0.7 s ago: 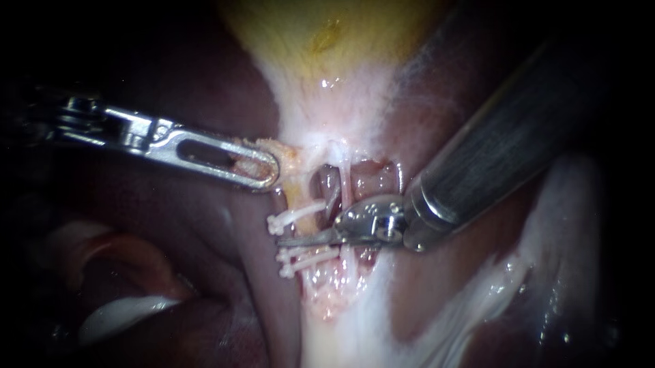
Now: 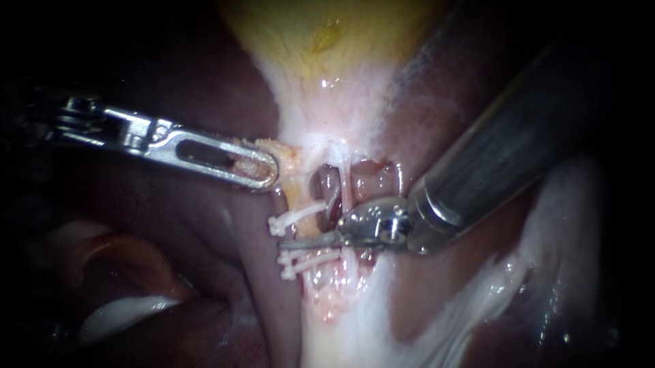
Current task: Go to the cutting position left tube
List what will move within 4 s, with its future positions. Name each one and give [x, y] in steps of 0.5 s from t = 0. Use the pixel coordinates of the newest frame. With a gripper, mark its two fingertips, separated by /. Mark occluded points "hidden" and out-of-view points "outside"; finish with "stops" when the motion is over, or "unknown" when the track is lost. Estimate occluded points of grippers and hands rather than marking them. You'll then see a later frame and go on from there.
right gripper: [278, 245]/[283, 241] [291, 253]/[293, 237] [304, 261]/[303, 233] [307, 263]/[309, 227] [309, 263]/[313, 220] [298, 263]/[304, 219] [279, 263]/[285, 220] [259, 264]/[266, 222] [249, 265]/[253, 222]

